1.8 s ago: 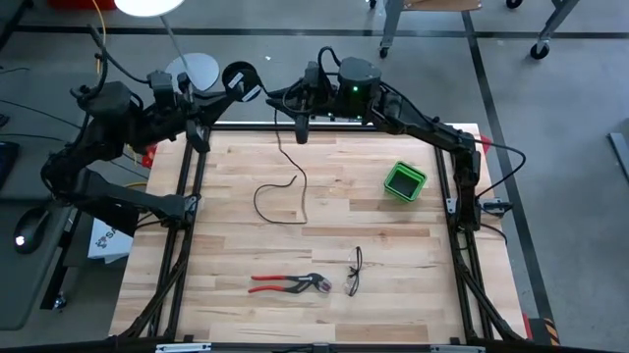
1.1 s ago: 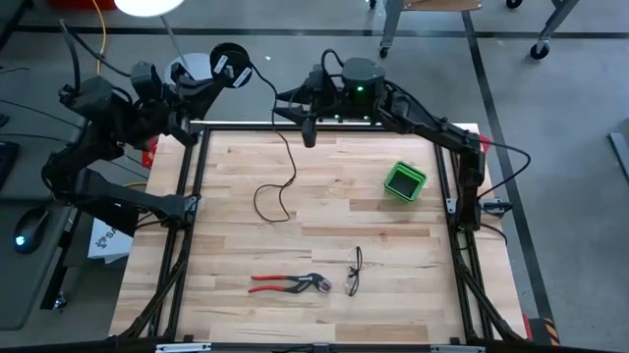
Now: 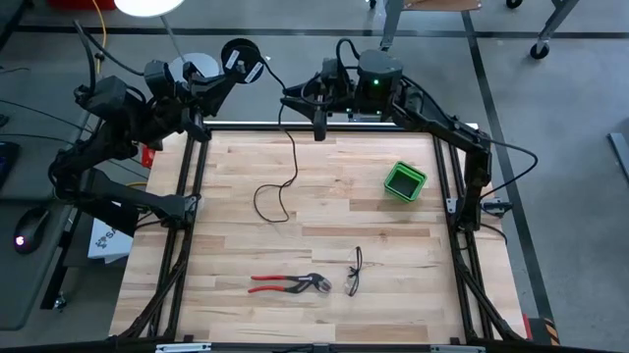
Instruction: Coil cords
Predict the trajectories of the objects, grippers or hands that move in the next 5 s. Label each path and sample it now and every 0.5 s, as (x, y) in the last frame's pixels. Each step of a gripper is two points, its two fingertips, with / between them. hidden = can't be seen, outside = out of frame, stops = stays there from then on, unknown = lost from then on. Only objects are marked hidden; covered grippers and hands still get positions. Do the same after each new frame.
black wire spool: (242, 61) (242, 57) (277, 71) (279, 82) (275, 96) (266, 108) (262, 109) (256, 96) (251, 80) (244, 65) (248, 65)
thin black cord: (280, 163) (277, 161) (265, 172) (268, 173) (271, 174) (274, 175) (278, 173) (278, 172) (276, 166) (274, 159) (275, 159)
robot's left gripper: (238, 75)/(238, 75) (238, 68)/(238, 68) (267, 79)/(267, 79) (271, 94)/(271, 94) (271, 112)/(271, 112) (254, 124)/(254, 124) (253, 124)/(253, 124) (246, 105)/(246, 105) (242, 85)/(242, 85) (232, 71)/(232, 71) (233, 70)/(233, 70)
robot's right gripper: (282, 100)/(284, 93) (276, 109)/(276, 109) (256, 110)/(256, 110) (258, 100)/(258, 100) (263, 82)/(263, 82) (266, 82)/(266, 82) (270, 86)/(270, 86) (273, 83)/(273, 83) (272, 84)/(274, 81) (271, 92)/(275, 83) (279, 86)/(282, 78)

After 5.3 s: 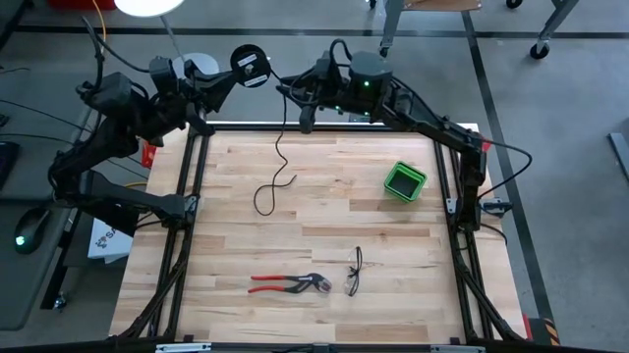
black wire spool: (251, 66) (249, 62) (266, 63) (281, 72) (275, 89) (264, 103) (257, 98) (250, 93) (248, 88) (253, 83) (255, 76)
thin black cord: (276, 159) (275, 157) (270, 162) (267, 164) (264, 164) (263, 165) (267, 166) (270, 167) (273, 167) (273, 164) (273, 159)
robot's left gripper: (239, 72)/(239, 72) (238, 68)/(238, 68) (248, 61)/(248, 61) (269, 72)/(269, 72) (274, 100)/(274, 100) (252, 123)/(252, 123) (250, 132)/(250, 132) (237, 105)/(237, 105) (240, 93)/(240, 93) (241, 88)/(241, 88) (244, 81)/(244, 81)
robot's right gripper: (278, 87)/(281, 81) (279, 88)/(281, 85) (267, 108)/(267, 108) (261, 100)/(261, 100) (264, 85)/(264, 85) (268, 78)/(268, 78) (278, 81)/(278, 80) (305, 121)/(305, 120) (290, 129)/(291, 118) (284, 119)/(287, 109) (284, 115)/(287, 106)

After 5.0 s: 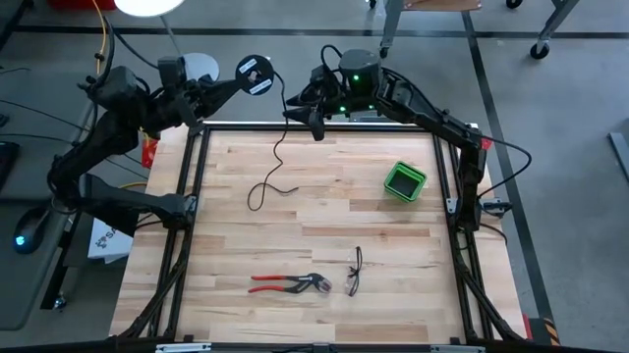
black wire spool: (255, 76) (257, 72) (275, 71) (286, 79) (283, 90) (276, 104) (261, 124) (256, 125) (252, 107) (248, 95) (256, 93)
thin black cord: (273, 159) (274, 157) (268, 160) (264, 162) stops
robot's left gripper: (244, 81)/(244, 81) (246, 79)/(246, 79) (265, 71)/(265, 71) (270, 80)/(270, 80) (272, 89)/(272, 89) (263, 114)/(263, 114) (248, 135)/(248, 135) (247, 135)/(247, 135) (243, 112)/(243, 112) (238, 104)/(238, 104) (243, 97)/(243, 97)
robot's right gripper: (284, 115)/(287, 106) (284, 111)/(285, 110) (266, 123)/(266, 123) (259, 107)/(259, 107) (257, 93)/(257, 93) (258, 88)/(258, 88) (260, 88)/(260, 88) (263, 94)/(263, 94) (265, 94)/(265, 94) (267, 93)/(267, 93) (276, 98)/(281, 88)

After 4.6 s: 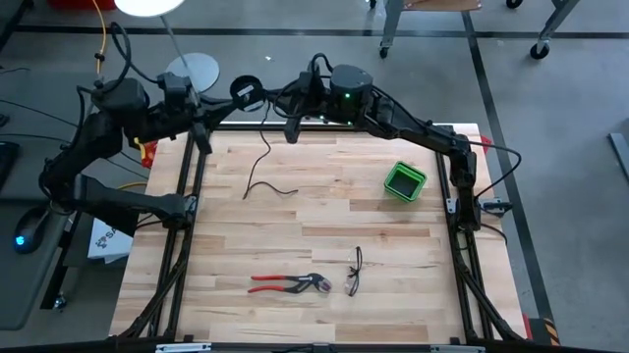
black wire spool: (248, 93) (258, 93) (268, 90) (273, 83) (277, 75) (279, 68) (276, 62) (272, 53) (285, 63) (286, 83) (278, 106)
thin black cord: (264, 161) (262, 161) (263, 160) (282, 159) (302, 159) (311, 154) (305, 142) (313, 152) (293, 157) stops
robot's left gripper: (237, 101)/(237, 101) (247, 101)/(247, 101) (263, 101)/(263, 101) (271, 98)/(271, 98) (267, 85)/(267, 85) (267, 78)/(267, 78) (265, 75)/(265, 75) (264, 66)/(264, 66) (273, 73)/(273, 73) (279, 98)/(279, 98) (260, 118)/(260, 118)
robot's right gripper: (267, 95)/(268, 93) (279, 104)/(283, 93) (308, 111)/(310, 99) (307, 119)/(308, 107) (312, 121)/(312, 109) (307, 105)/(308, 94) (302, 98)/(303, 90) (296, 100)/(296, 100) (270, 102)/(270, 102) (267, 84)/(267, 83) (271, 78)/(271, 78)

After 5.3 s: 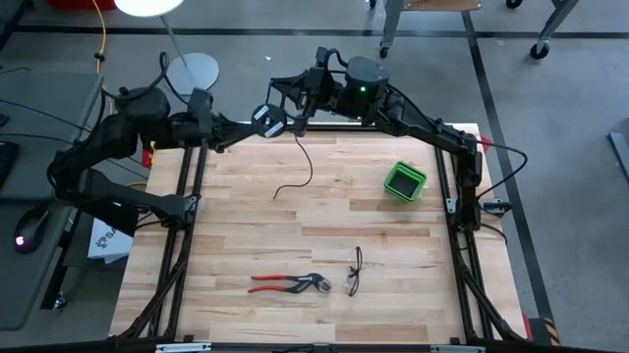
black wire spool: (268, 121) (260, 103) (258, 80) (267, 79) (267, 76) (275, 76) (272, 70) (272, 68) (274, 67) (281, 67) (292, 69)
thin black cord: (296, 155) (298, 149) (298, 146) (299, 148) (296, 145) (299, 143) (300, 140) (299, 138) (300, 138) (289, 142) (274, 144)
robot's left gripper: (257, 132)/(257, 132) (250, 111)/(250, 111) (245, 79)/(245, 79) (255, 78)/(255, 78) (253, 77)/(253, 77) (259, 76)/(259, 76) (257, 72)/(257, 72) (254, 68)/(254, 68) (256, 67)/(256, 67) (266, 56)/(266, 56) (275, 64)/(275, 64)
robot's right gripper: (274, 79)/(274, 79) (279, 81)/(279, 81) (283, 82)/(283, 81) (283, 89)/(286, 82) (303, 107)/(305, 95) (302, 118)/(302, 106) (301, 120)/(301, 108) (299, 115)/(300, 104) (299, 110)/(300, 102) (284, 114)/(284, 114) (271, 95)/(271, 95)

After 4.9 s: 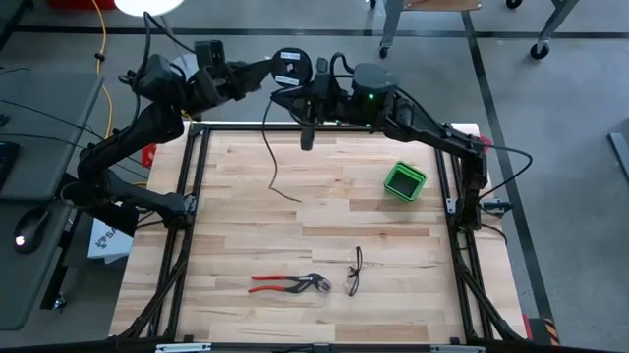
black wire spool: (292, 68) (293, 73) (282, 81) (297, 78) (319, 179) (295, 210) (310, 202) (313, 204) stops
thin black cord: (274, 146) (271, 134) (274, 145) (273, 137) (287, 152) (298, 193) (311, 221) (314, 212) stops
robot's left gripper: (274, 63)/(274, 63) (279, 74)/(279, 74) (267, 93)/(267, 93) (263, 105)/(263, 105) (258, 130)/(258, 130) (251, 154)/(251, 154) (278, 195)/(278, 195) (294, 196)/(296, 202) (304, 208)/(312, 207) (308, 204)/(312, 203) (307, 198)/(307, 198)
robot's right gripper: (272, 98)/(272, 98) (271, 85)/(271, 85) (271, 84)/(271, 84) (270, 86)/(270, 86) (271, 110)/(271, 110) (298, 166)/(298, 166) (325, 197)/(325, 197) (338, 203)/(338, 203) (341, 195)/(341, 195) (340, 196)/(340, 196) (344, 178)/(344, 178)

